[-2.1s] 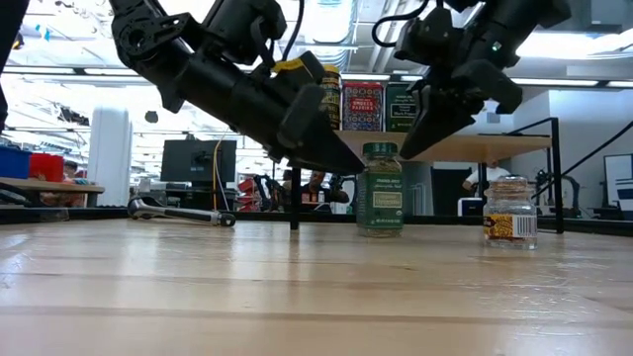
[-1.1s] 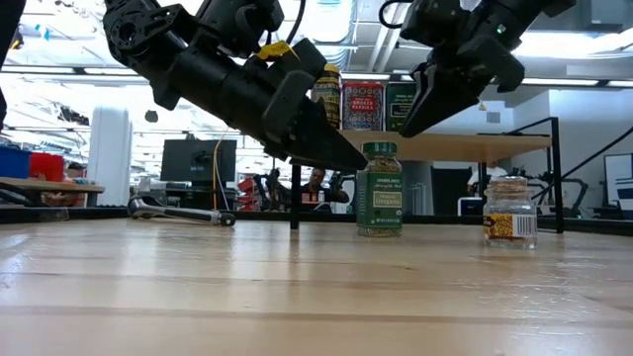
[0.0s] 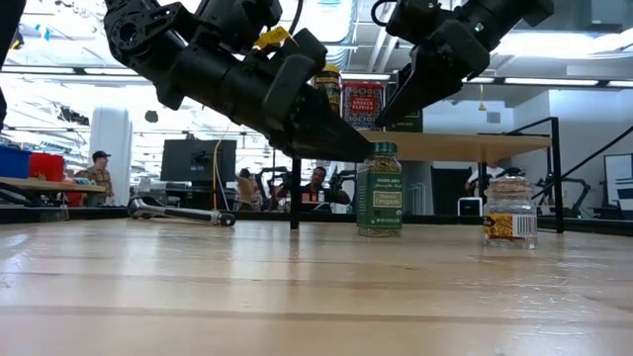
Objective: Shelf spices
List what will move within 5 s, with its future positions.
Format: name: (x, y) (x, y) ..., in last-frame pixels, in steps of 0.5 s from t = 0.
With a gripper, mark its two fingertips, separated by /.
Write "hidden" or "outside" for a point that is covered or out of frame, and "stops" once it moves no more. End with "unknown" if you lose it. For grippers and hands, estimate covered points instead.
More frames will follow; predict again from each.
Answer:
green oregano jar: (380, 190) (380, 190) (380, 190) (380, 190) (380, 190) (379, 190) (378, 190) (387, 170) (402, 137) (457, 73) (462, 86)
left gripper: (373, 151)/(364, 158) (374, 151)/(365, 158) (374, 150)/(365, 158) (374, 150)/(365, 158) (374, 150)/(365, 158) (374, 151)/(365, 159) (373, 151)/(364, 159) (373, 151)/(364, 159) (374, 150)/(364, 159) (375, 143)/(367, 155) (380, 133)/(371, 147)
right gripper: (379, 127)/(375, 122) (378, 128)/(374, 123) (384, 138)/(380, 132) (383, 141)/(379, 135) (376, 138)/(373, 132) (370, 162)/(372, 151) (368, 160)/(373, 151) (376, 138)/(382, 129) (391, 108)/(396, 98) (445, 42)/(449, 37) (450, 57)/(456, 53)

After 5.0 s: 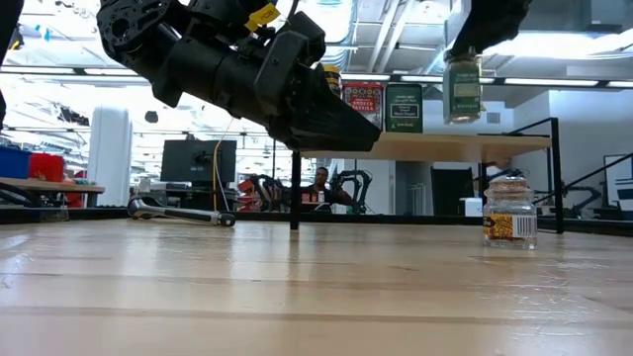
green oregano jar: (462, 86) (450, 96) (443, 100) stops
left gripper: (380, 133)/(371, 147) (380, 133)/(371, 148) (380, 134)/(371, 148) (379, 134)/(370, 149) (379, 134)/(370, 149) (379, 134)/(370, 149) (380, 133)/(371, 148) (381, 129)/(374, 144) (383, 125)/(376, 139) (384, 120)/(378, 134) (385, 119)/(378, 132)
right gripper: (450, 57)/(456, 53) (438, 69)/(453, 65) (431, 73)/(451, 71) (429, 74)/(449, 72) (429, 75)/(450, 73) (434, 69)/(444, 62) (470, 56)/(467, 40) (516, 70)/(512, 51) (521, 119)/(505, 104) (525, 168)/(498, 158) (523, 198)/(493, 184)

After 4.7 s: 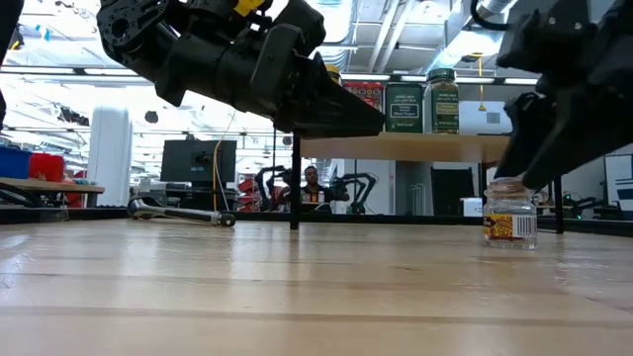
small glass jar with orange label: (510, 213) (510, 213) (508, 213) (509, 178) (513, 120) (502, 101) (491, 95) (486, 106) (485, 115) (481, 117) (480, 118)
right gripper: (527, 188)/(496, 179) (521, 206)/(492, 187) (518, 212)/(492, 191) (518, 174)/(497, 156) (520, 112)/(503, 97) (506, 94)/(500, 82) (492, 91)/(495, 81) (487, 103)/(491, 93) (487, 111)/(489, 101) (487, 105)/(484, 97) (494, 87)/(490, 79)

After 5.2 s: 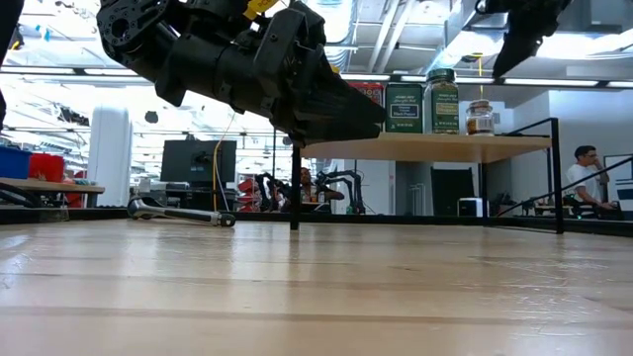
left gripper: (386, 116)/(380, 133) (402, 77)/(397, 104) (409, 49)/(408, 82) (405, 32)/(405, 67) (402, 29)/(403, 65) (398, 36)/(402, 73) (398, 38)/(401, 75) (398, 38)/(400, 75) (398, 35)/(400, 75) (398, 20)/(401, 63) (398, 4)/(402, 47)
right gripper: (497, 80)/(493, 73) (457, 48)/(455, 43) (404, 37)/(401, 33) (378, 66)/(374, 60) (367, 80)/(363, 75) (364, 86)/(360, 80) (363, 87)/(360, 81) (368, 81)/(364, 75) (398, 50)/(394, 45) (453, 48)/(450, 43) (488, 75)/(484, 69)

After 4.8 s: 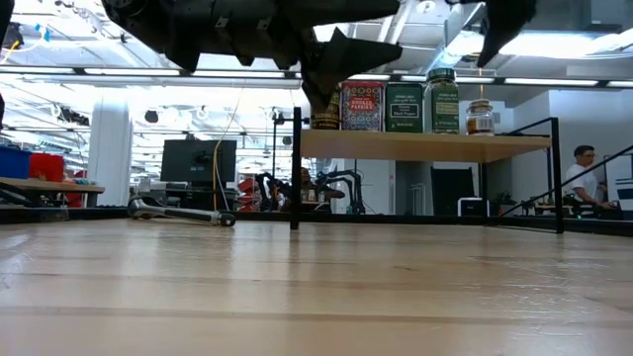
left gripper: (400, 6)/(403, 51) (395, 0)/(401, 40) (342, 3)/(344, 39) (289, 0)/(291, 0) (284, 0)/(284, 0) (288, 9)/(284, 11) (297, 23)/(286, 28) (300, 17)/(295, 28) (282, 2)/(283, 17) (274, 9)/(276, 28) (264, 4)/(261, 18)
right gripper: (481, 68)/(477, 63) (498, 84)/(496, 78) (493, 77)/(490, 71) (481, 39)/(477, 34) (475, 27)/(470, 22) (476, 28)/(472, 23) (483, 35)/(480, 30) (476, 37)/(472, 32) (469, 27)/(465, 21) (480, 43)/(477, 38) (486, 64)/(482, 59)

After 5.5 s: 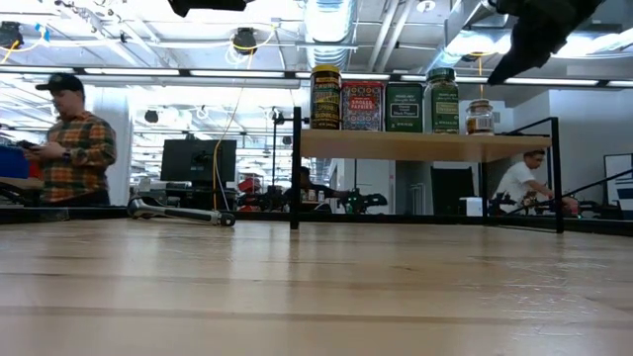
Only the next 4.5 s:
small glass jar with orange label: (480, 118) (480, 118) (480, 118) (480, 118) (480, 118) (488, 115) (466, 89) (410, 113) (378, 168) (378, 205)
right gripper: (492, 85)/(488, 80) (485, 92)/(482, 87) (479, 99)/(476, 94) (474, 117)/(471, 109) (475, 122)/(477, 113) (483, 119)/(487, 109) (465, 88)/(470, 76) (408, 111)/(415, 99) (374, 171)/(380, 158) (375, 209)/(379, 195)

